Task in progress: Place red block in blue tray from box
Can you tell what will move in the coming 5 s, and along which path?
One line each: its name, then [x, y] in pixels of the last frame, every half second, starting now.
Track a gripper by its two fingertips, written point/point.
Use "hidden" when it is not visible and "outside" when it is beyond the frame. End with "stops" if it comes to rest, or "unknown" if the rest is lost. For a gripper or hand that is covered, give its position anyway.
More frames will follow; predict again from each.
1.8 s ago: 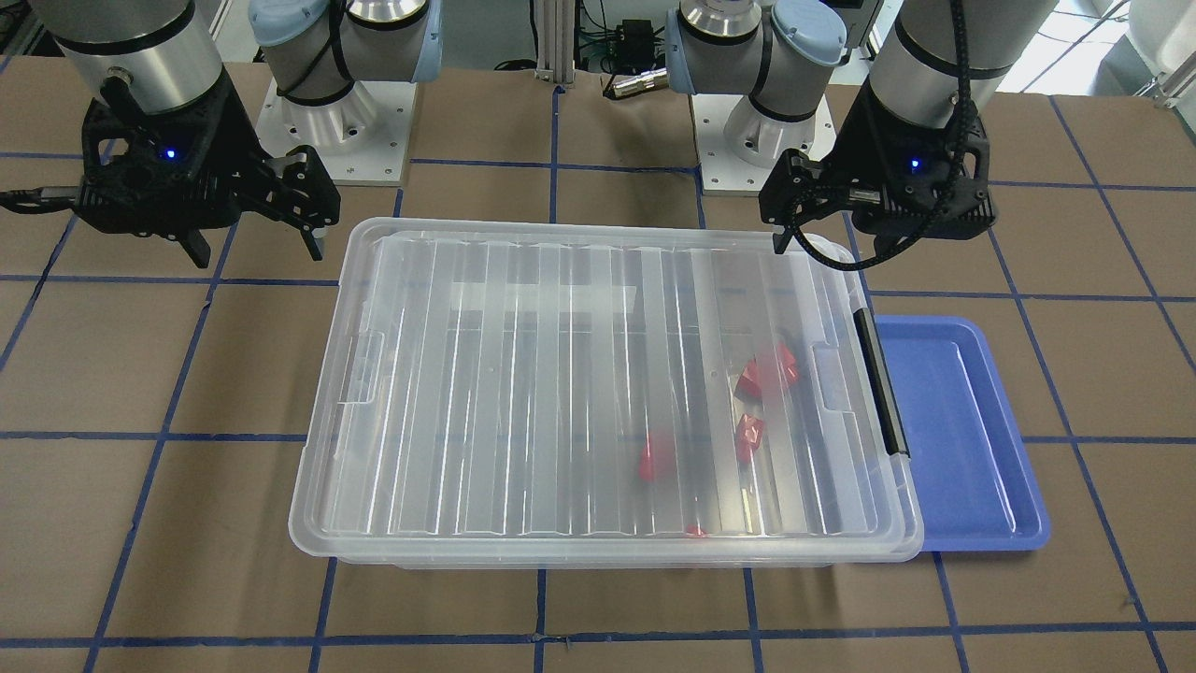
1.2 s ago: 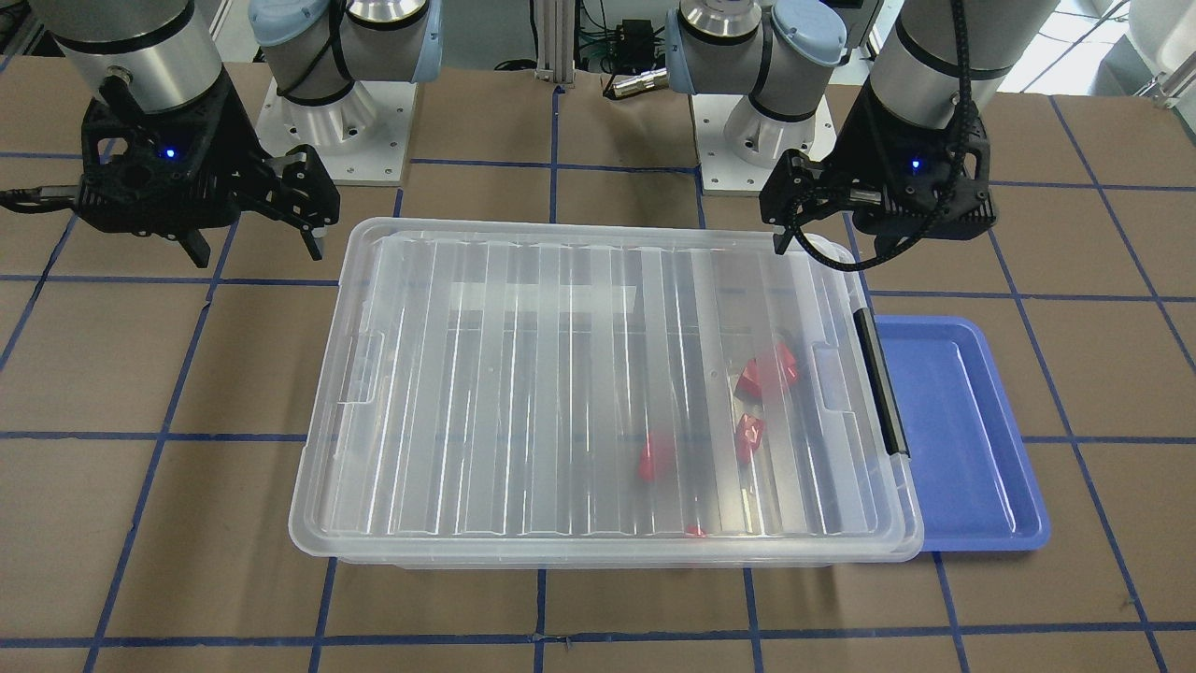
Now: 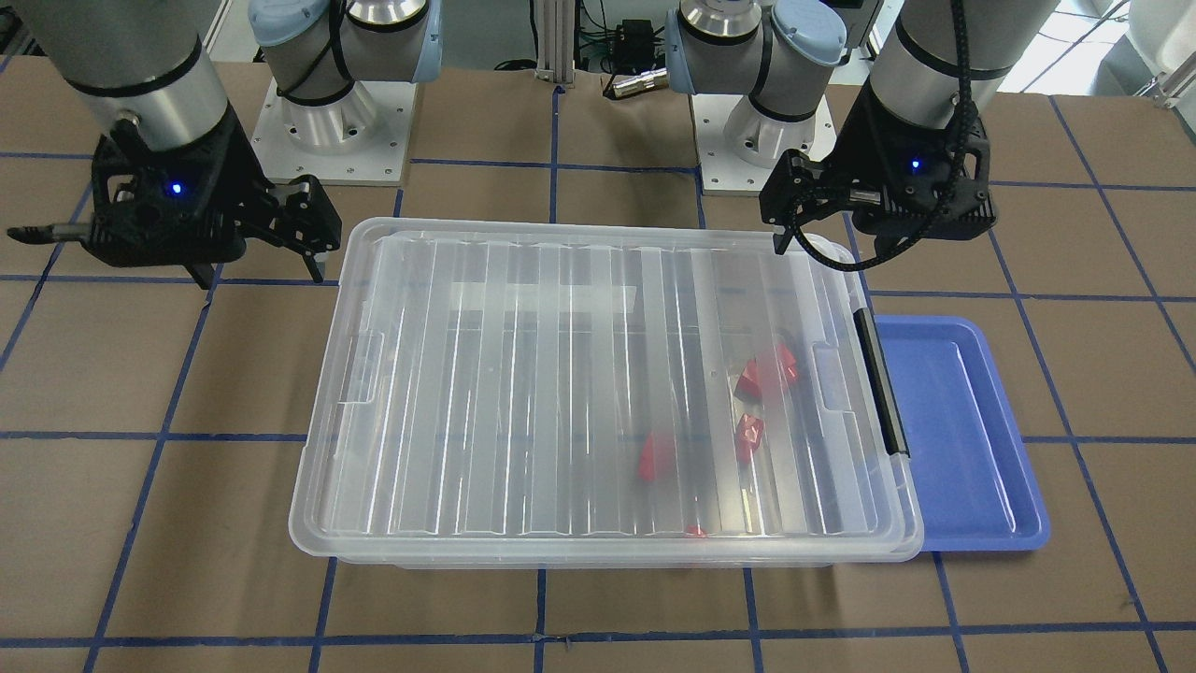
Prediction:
clear plastic box lid: [604, 387] [604, 387] [574, 387] [518, 387] [464, 386] [427, 383] stops
robot's left gripper: [873, 254]/[781, 249] [872, 254]/[780, 249] [872, 254]/[780, 248] [872, 254]/[780, 248] [872, 254]/[780, 248] [872, 253]/[780, 248] [870, 260]/[778, 253] [842, 338]/[759, 328] [808, 395]/[735, 380] [788, 418]/[719, 402] [790, 428]/[723, 413]
robot's right gripper: [316, 274]/[214, 279] [347, 347]/[259, 352] [343, 366]/[257, 370] [279, 376]/[188, 373] [200, 373]/[104, 367] [155, 368]/[58, 356] [164, 358]/[67, 349] [247, 275]/[147, 278] [301, 264]/[205, 254] stops

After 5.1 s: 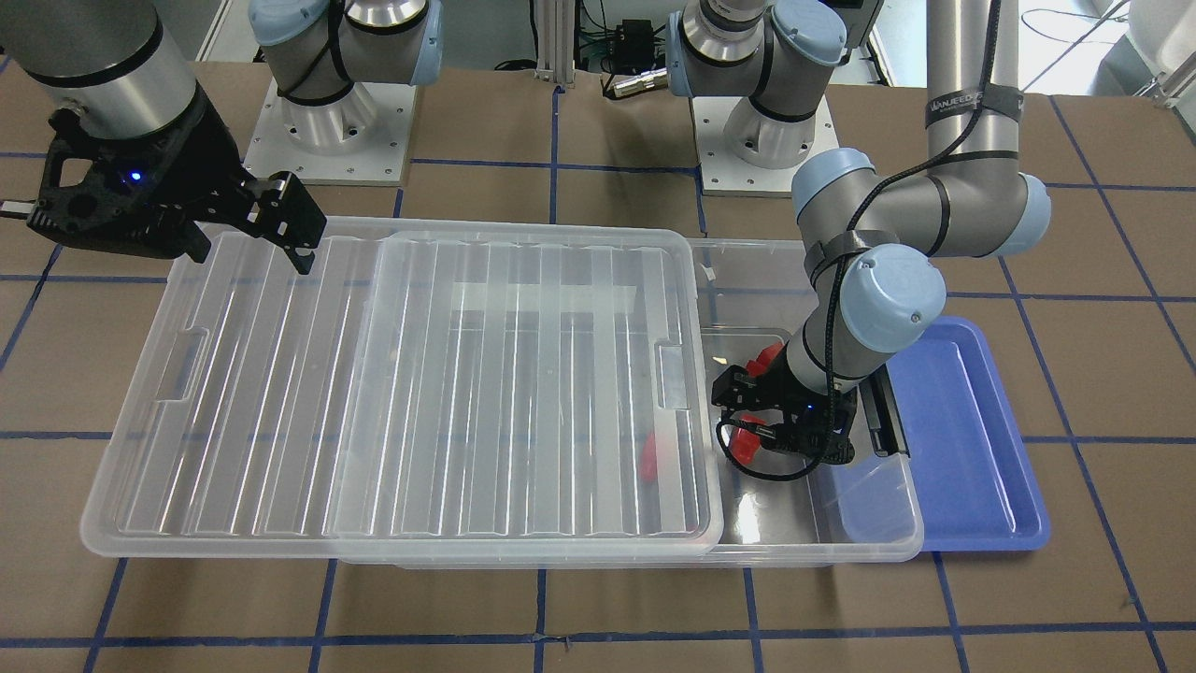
clear plastic box lid: [421, 383] [421, 383] [421, 383] [421, 383] [421, 383] [421, 383] [421, 383] [429, 384] [465, 386] [535, 389] [585, 389]
red block: [747, 437] [747, 437] [759, 433] [780, 425] [801, 416] [858, 408] [933, 428] [957, 448] [945, 461] stops
robot's left gripper: [792, 428]/[725, 414] [786, 429]/[725, 417] [767, 429]/[729, 421] [769, 437]/[745, 432] [798, 414]/[771, 408] [880, 383]/[852, 378] [964, 401]/[939, 393] [965, 436]/[943, 428] [981, 444]/[941, 431] [1021, 393]/[942, 362] [923, 295]/[827, 267]
robot's right gripper: [304, 265]/[209, 254] [303, 264]/[207, 252] [303, 265]/[208, 253] [303, 264]/[208, 253] [270, 267]/[172, 257] [112, 283]/[17, 276] [109, 327]/[21, 327] [142, 345]/[59, 346] [185, 352]/[103, 351] [259, 355]/[176, 356] [310, 351]/[227, 357]

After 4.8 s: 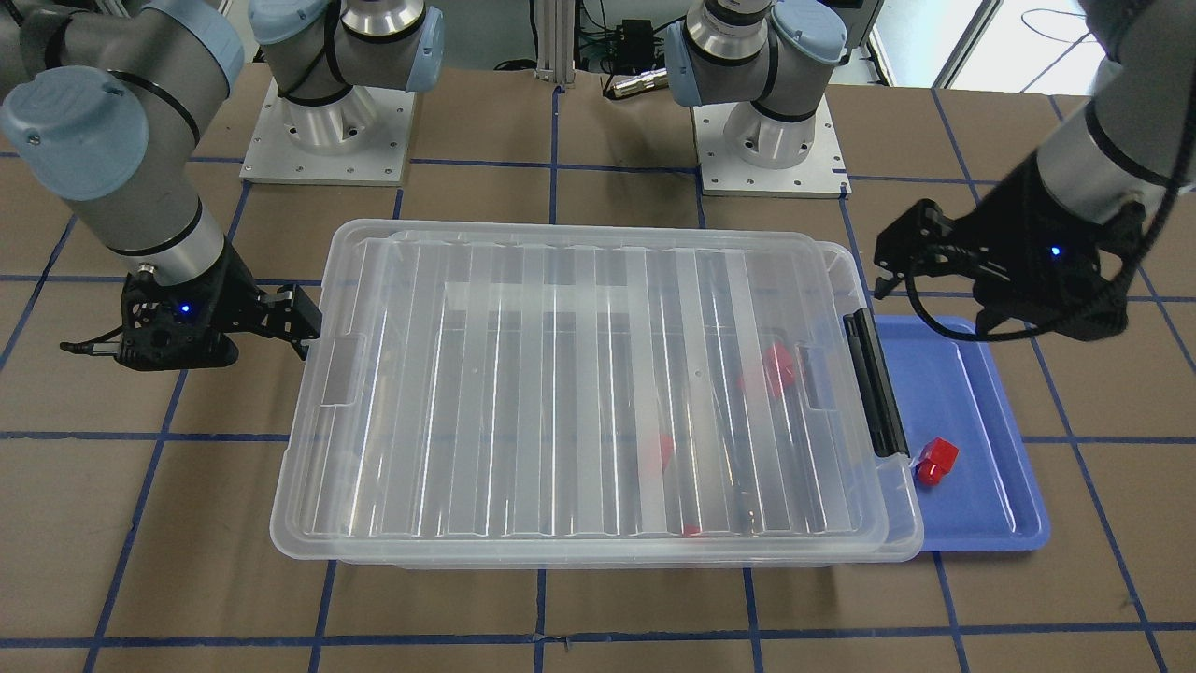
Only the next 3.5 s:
robot's left gripper: [972, 326]/[880, 295] [877, 270]/[780, 247] [873, 267]/[778, 249] [884, 263]/[789, 252] stops
robot's right gripper: [301, 352]/[219, 357] [303, 351]/[218, 357] [278, 291]/[178, 295] [335, 266]/[232, 269] [344, 270]/[242, 273] stops

